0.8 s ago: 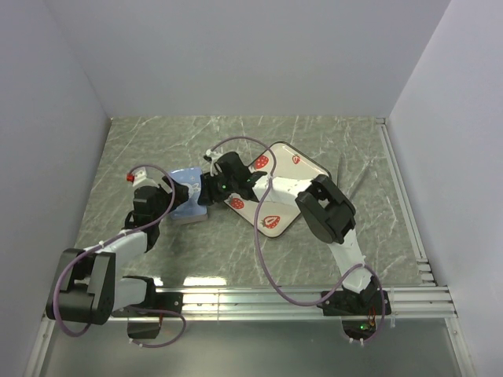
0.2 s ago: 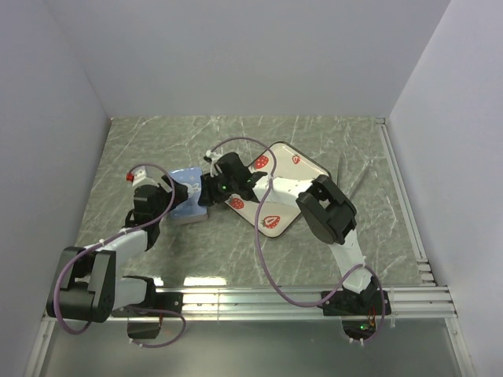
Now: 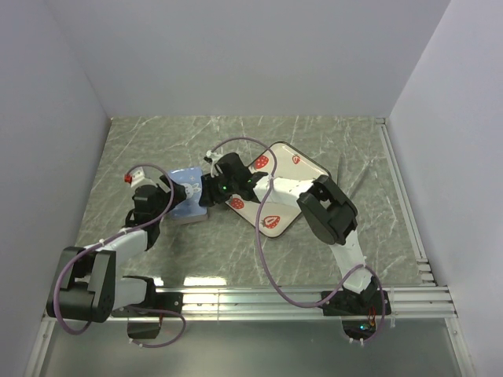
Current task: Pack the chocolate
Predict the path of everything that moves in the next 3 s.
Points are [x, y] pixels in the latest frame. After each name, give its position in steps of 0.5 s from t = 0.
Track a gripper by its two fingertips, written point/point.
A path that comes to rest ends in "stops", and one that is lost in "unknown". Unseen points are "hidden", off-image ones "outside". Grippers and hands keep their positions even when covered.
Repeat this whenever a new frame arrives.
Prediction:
robot's left gripper: [164, 198]/[183, 187] [164, 200]/[183, 186] [162, 200]/[181, 186] [153, 194]/[173, 178] [142, 189]/[161, 174] [137, 185]/[156, 170] [132, 180]/[152, 165]
robot's right gripper: [200, 205]/[208, 202] [202, 206]/[210, 203] [206, 210]/[214, 206] [219, 210]/[229, 205] [257, 188]/[269, 184] [295, 178]/[309, 177] [312, 180]/[328, 181]

